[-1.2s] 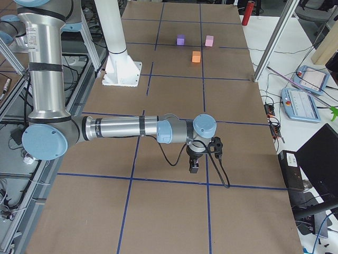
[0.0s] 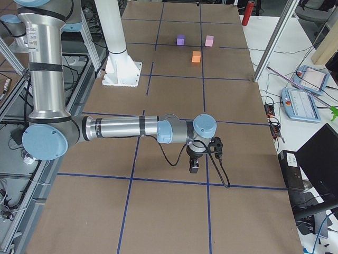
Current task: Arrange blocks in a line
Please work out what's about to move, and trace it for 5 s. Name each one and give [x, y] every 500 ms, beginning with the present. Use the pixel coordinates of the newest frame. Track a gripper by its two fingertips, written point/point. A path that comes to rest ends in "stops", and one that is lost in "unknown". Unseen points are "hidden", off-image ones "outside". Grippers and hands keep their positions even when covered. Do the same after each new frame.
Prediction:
orange block: [196, 57] [196, 57] [196, 57] [196, 57] [196, 55] [196, 52] [195, 43] [193, 41] stops
right gripper: [198, 6]/[198, 4] [202, 26]/[202, 24] [202, 40]/[202, 37] [201, 50]/[201, 48] [199, 54]/[199, 50] [197, 54]/[197, 50] [195, 45]/[195, 41] [193, 43]/[193, 39] [197, 30]/[197, 27] [201, 17]/[201, 14] [204, 8]/[204, 6]

